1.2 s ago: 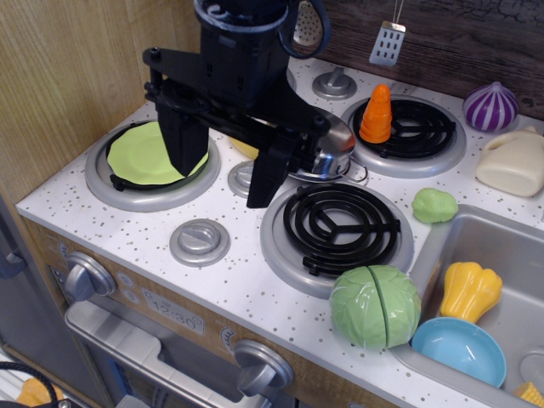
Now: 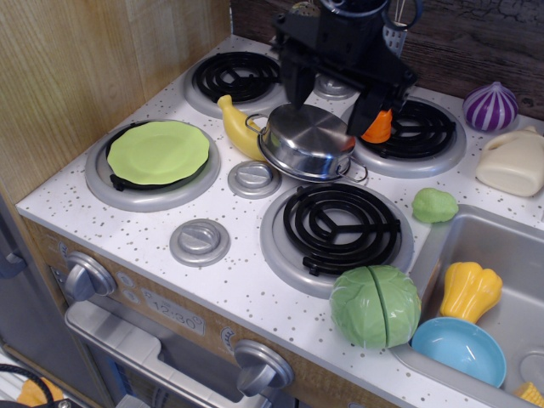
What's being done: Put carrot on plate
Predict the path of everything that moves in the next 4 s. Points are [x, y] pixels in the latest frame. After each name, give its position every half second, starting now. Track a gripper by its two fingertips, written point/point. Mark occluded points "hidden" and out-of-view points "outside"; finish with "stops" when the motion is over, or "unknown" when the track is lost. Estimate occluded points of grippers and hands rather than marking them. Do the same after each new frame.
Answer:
orange toy carrot: [377, 116] [377, 116] [377, 116] [377, 116] [377, 116] [360, 92] [344, 68] [232, 90] [165, 104]
black gripper: [297, 107]/[353, 136] [330, 85]/[379, 111] [349, 85]/[391, 110] [359, 102]/[396, 125] [362, 116]/[397, 138] [347, 91]/[379, 111] [332, 65]/[361, 84] [220, 86]/[249, 105] [153, 99]/[181, 118]

